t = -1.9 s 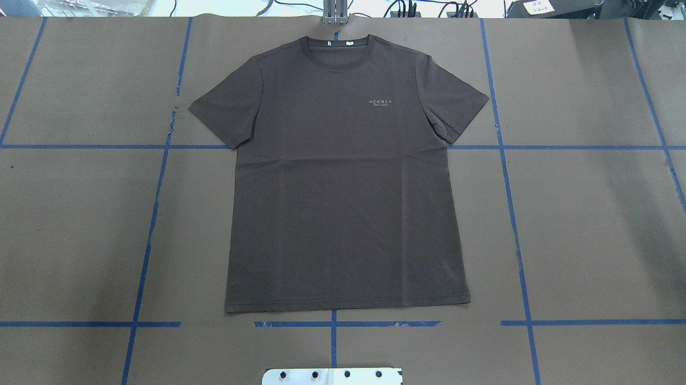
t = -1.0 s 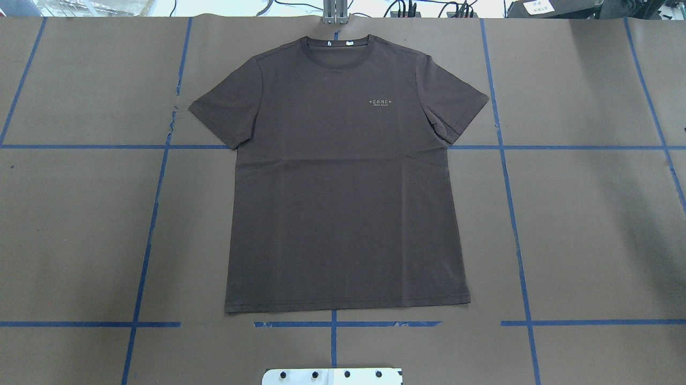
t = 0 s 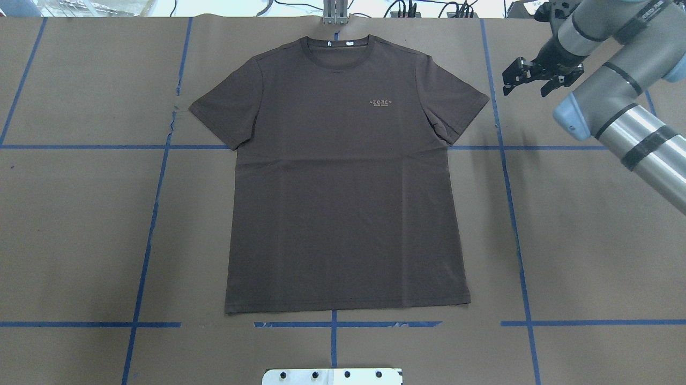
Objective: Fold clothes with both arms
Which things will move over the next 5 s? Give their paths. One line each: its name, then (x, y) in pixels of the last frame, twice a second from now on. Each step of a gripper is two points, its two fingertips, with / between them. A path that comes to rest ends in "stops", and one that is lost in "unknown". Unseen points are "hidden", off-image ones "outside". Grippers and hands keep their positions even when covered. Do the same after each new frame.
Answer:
robot's right gripper: (504, 93)/(539, 94) (477, 92)/(509, 98) (476, 92)/(497, 96) (475, 95)/(495, 98) (478, 97)/(491, 99) (480, 96)/(483, 97) (456, 92)/(457, 92) (412, 96)/(413, 97) (406, 90)/(407, 90) (405, 88)/(410, 88) (399, 66)/(431, 73)

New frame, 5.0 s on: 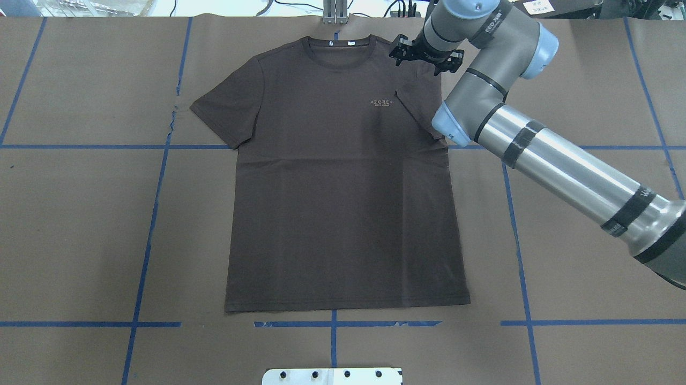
robot's left gripper: outside (48, 107)/(87, 106) (135, 109)/(169, 104) (169, 106)/(198, 98) (188, 109)/(215, 102) (190, 109)/(213, 104) (195, 109)/(207, 106) (214, 97)/(215, 97) (251, 91)/(251, 90) (273, 100)/(273, 100) (276, 101)/(277, 101)
robot's right gripper: (401, 66)/(434, 74) (441, 91)/(477, 102) (482, 124)/(518, 136) (489, 132)/(524, 143) (492, 134)/(528, 145) (491, 134)/(527, 145) (487, 130)/(523, 142) stops

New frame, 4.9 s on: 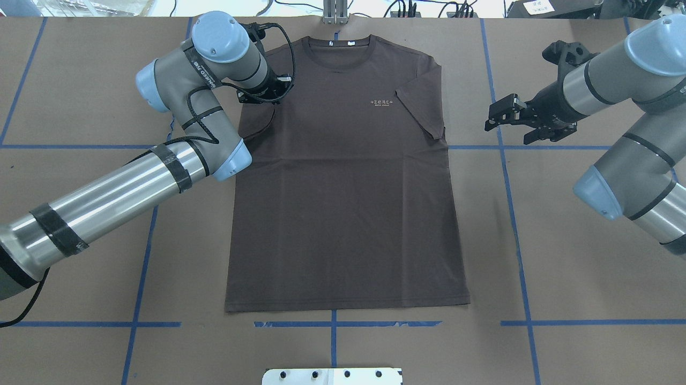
robot's left gripper: (276, 102)/(277, 102) (277, 95)/(278, 95) (275, 98)/(291, 92) (269, 133)/(294, 123) (265, 167)/(290, 156) (263, 172)/(289, 160) (263, 175)/(289, 164) (262, 176)/(288, 165) (261, 176)/(287, 165) (262, 198)/(287, 184) (236, 269)/(261, 252)
robot's right gripper: (487, 128)/(523, 140) (487, 128)/(523, 140) (487, 128)/(522, 140) (459, 179)/(495, 198) (440, 268)/(473, 290) (444, 296)/(474, 315) (450, 292)/(476, 309) (453, 290)/(477, 306) (458, 294)/(466, 299) (458, 295)/(459, 296) (456, 295)/(457, 295)

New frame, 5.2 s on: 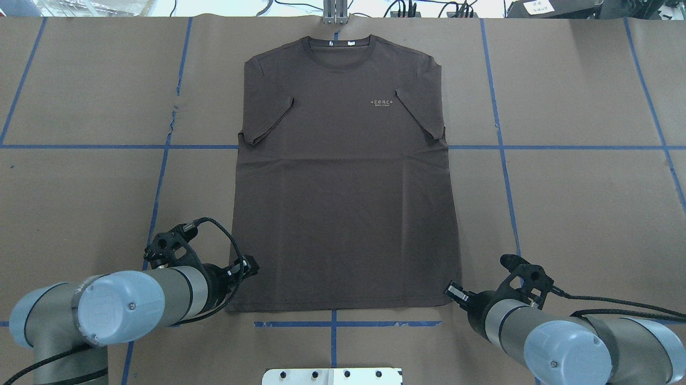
dark brown T-shirt: (344, 179) (344, 179) (344, 179) (344, 179) (344, 179) (343, 179) (341, 194) (339, 213) (338, 203) (338, 177) (338, 151)
robot's left gripper: (230, 286)/(255, 269) (218, 307)/(242, 291) (218, 314)/(237, 302) (221, 315)/(236, 305) (230, 310)/(230, 310) (233, 309)/(233, 309) (227, 334)/(228, 334) (218, 360)/(219, 359) (221, 263)/(221, 263) (218, 157)/(218, 157) (222, 118)/(222, 118)
robot's right gripper: (456, 294)/(457, 295) (456, 295)/(457, 295) (456, 295)/(456, 295) (456, 295)/(457, 295) (456, 295)/(457, 295) (455, 295)/(456, 295) (453, 316)/(454, 316) (459, 328)/(460, 329) (451, 250)/(452, 250) (443, 154)/(444, 155) (440, 106)/(441, 106)

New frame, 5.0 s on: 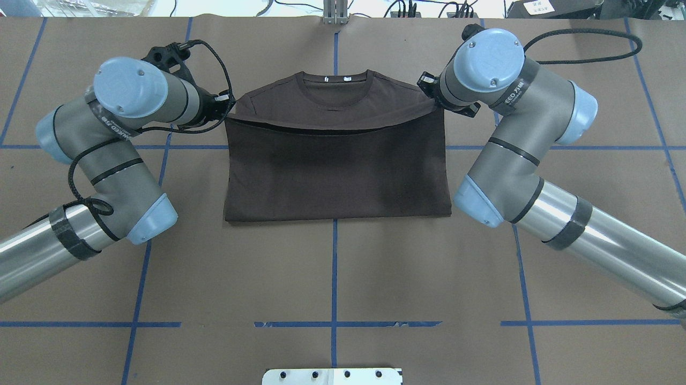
dark brown T-shirt: (338, 149) (338, 147) (339, 145) (340, 144) (340, 144) (340, 144) (340, 144) (340, 144) (340, 144) (340, 145) (356, 164)
robot's left gripper: (222, 116)/(223, 116) (230, 106)/(231, 106) (234, 102)/(235, 102) (236, 101)/(237, 100) (232, 93)/(241, 88) (232, 89)/(241, 84) (229, 92)/(238, 87) (228, 94)/(238, 88) stops
robot's right gripper: (439, 103)/(440, 104) (432, 91)/(432, 92) (433, 93)/(434, 93) (432, 92)/(434, 93) (424, 95)/(436, 101) (434, 140)/(452, 151) (438, 176)/(458, 190) (440, 190)/(461, 203) (441, 195)/(460, 207) (447, 200)/(448, 200) (456, 217)/(456, 218)

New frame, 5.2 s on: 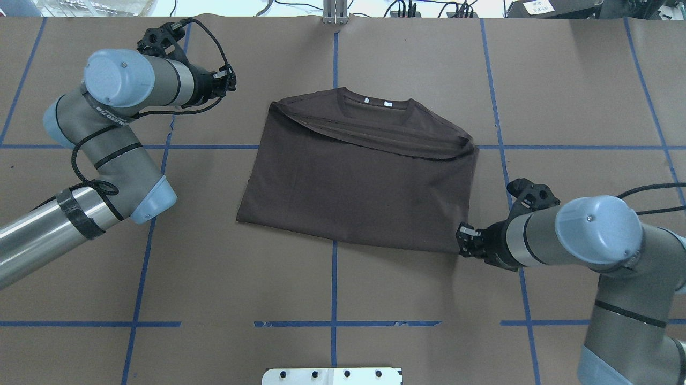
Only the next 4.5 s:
dark brown T-shirt: (362, 171) (386, 238) (398, 280) (398, 280) (398, 280) (398, 280) (398, 280) (396, 277) (384, 266) (352, 224)
robot's left gripper: (225, 93)/(234, 87) (230, 105)/(240, 98) (241, 158)/(252, 149) (256, 235)/(269, 225) (261, 262)/(275, 252) (264, 281)/(279, 271) (272, 278)/(277, 275) (275, 264)/(275, 264) (258, 226)/(258, 226) (256, 139)/(256, 139)
robot's right gripper: (463, 253)/(463, 254) (468, 380)/(469, 380) outside (454, 304)/(499, 329) (459, 266)/(500, 292) (460, 261)/(500, 288) (465, 260)/(505, 288) (470, 261)/(510, 289) (472, 257)/(511, 285) (474, 243)/(513, 272)

